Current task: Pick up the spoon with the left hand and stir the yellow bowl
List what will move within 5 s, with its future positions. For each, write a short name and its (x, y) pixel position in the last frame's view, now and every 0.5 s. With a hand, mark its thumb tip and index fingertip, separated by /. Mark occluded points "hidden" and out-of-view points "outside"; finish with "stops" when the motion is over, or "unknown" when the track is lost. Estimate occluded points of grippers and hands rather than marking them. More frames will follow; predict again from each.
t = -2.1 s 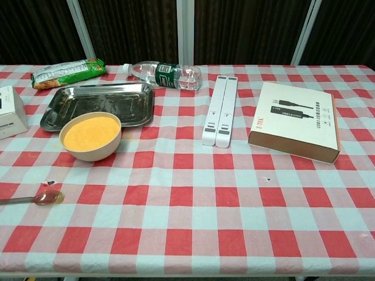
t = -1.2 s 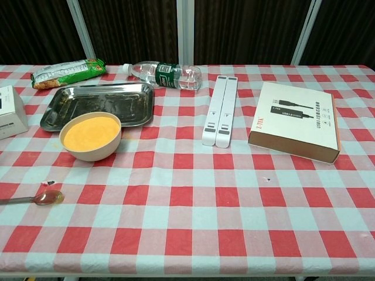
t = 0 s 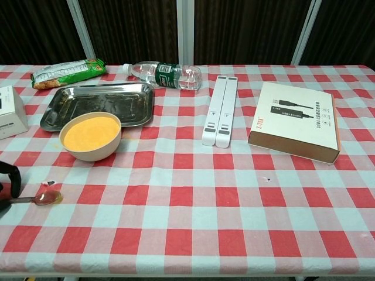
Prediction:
metal spoon: (32, 200) (22, 181) (45, 126) (66, 126) (69, 128) (70, 129) (70, 130) (67, 128) (67, 122) (70, 112) (77, 115)
left robot hand: (10, 203)/(15, 196) (1, 183)/(7, 176) (27, 125)/(32, 119) (47, 122)/(53, 118) (51, 124)/(60, 118) (53, 126)/(57, 121) (54, 129)/(58, 123) (54, 127)/(59, 123) (54, 120)/(58, 116) (56, 103)/(60, 99) (64, 105)/(70, 101)

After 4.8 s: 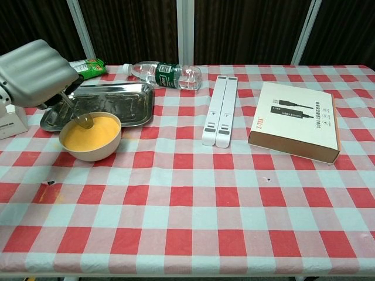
metal spoon: (75, 111) (80, 122) (84, 125) (80, 115) (71, 116) (73, 113) (82, 124) (81, 122) (69, 109) (65, 111) (68, 114)
left robot hand: (61, 98)/(67, 93) (68, 116)/(75, 112) (71, 116)/(79, 112) (66, 106)/(72, 102) (60, 103)/(66, 98) (62, 102)/(69, 96) (72, 115)/(79, 110) (67, 112)/(74, 107) (54, 99)/(60, 96) (54, 100)/(60, 96) (59, 104)/(67, 98)

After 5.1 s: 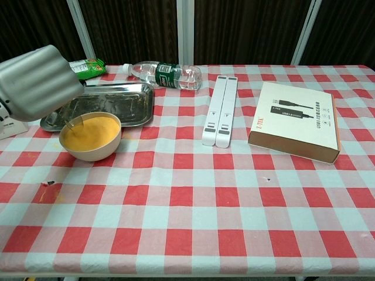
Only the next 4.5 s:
metal spoon: (69, 115) (70, 115) (80, 112) (77, 118) (73, 106) (76, 106) (77, 98) (72, 92) (85, 106) (90, 109)
left robot hand: (60, 104)/(69, 99) (64, 105)/(72, 100) (72, 102)/(81, 97) (71, 108)/(79, 103) (65, 95)/(73, 90) (65, 95)/(73, 90) (62, 93)/(66, 88) (58, 94)/(62, 87) (64, 104)/(70, 95) outside

